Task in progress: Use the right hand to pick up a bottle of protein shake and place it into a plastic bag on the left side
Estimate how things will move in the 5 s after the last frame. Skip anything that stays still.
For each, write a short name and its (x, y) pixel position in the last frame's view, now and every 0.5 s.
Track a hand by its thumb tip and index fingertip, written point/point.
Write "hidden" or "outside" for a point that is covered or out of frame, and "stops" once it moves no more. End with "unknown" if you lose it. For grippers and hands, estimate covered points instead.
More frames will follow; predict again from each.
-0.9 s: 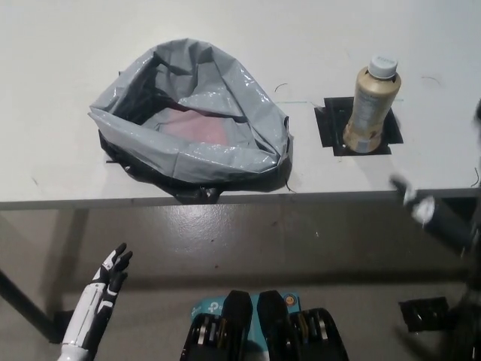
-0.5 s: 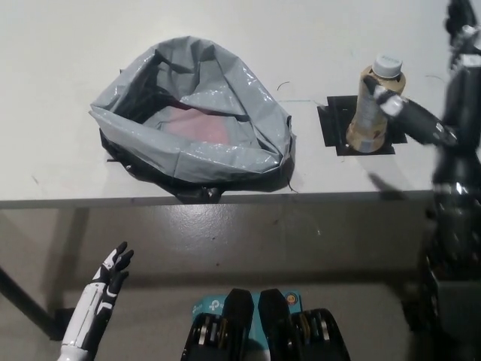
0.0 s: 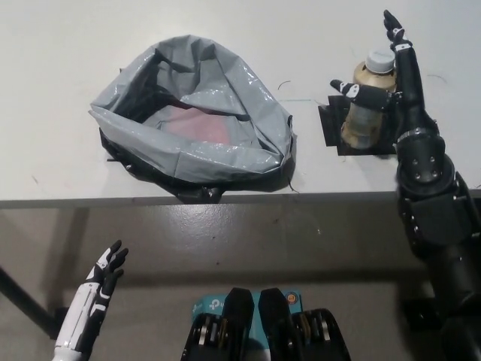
tan protein shake bottle: (370, 103) (376, 103) (375, 105) (368, 102) (384, 98) (416, 90) (371, 54) (252, 33) (194, 62) (181, 98) (173, 109)
left robot hand: (121, 270)/(119, 241) (122, 269)/(120, 240) (122, 270)/(121, 241) (124, 271)/(122, 241) (117, 271)/(122, 240) (109, 276)/(119, 249) (106, 278)/(117, 252) (108, 273)/(119, 247) (111, 270)/(122, 244) (113, 269)/(124, 243) (117, 264)/(127, 238)
right robot hand: (331, 83)/(386, 11) (352, 75)/(409, 2) (347, 73)/(408, 6) (339, 99)/(386, 41) (361, 102)/(375, 75) (393, 94)/(398, 78) (345, 62)/(347, 38) (232, 54)/(227, 32) (187, 90)/(186, 47) (172, 124)/(172, 61) (137, 133)/(117, 45)

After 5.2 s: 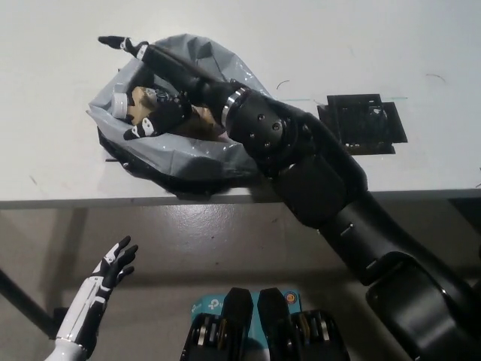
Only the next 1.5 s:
left robot hand: (118, 262)/(129, 237) (120, 258)/(132, 233) (121, 252)/(133, 225) (120, 249)/(132, 222)
right robot hand: (125, 136)/(98, 39) (157, 101)/(148, 0) (258, 134)/(299, 33) (327, 227)/(378, 99)

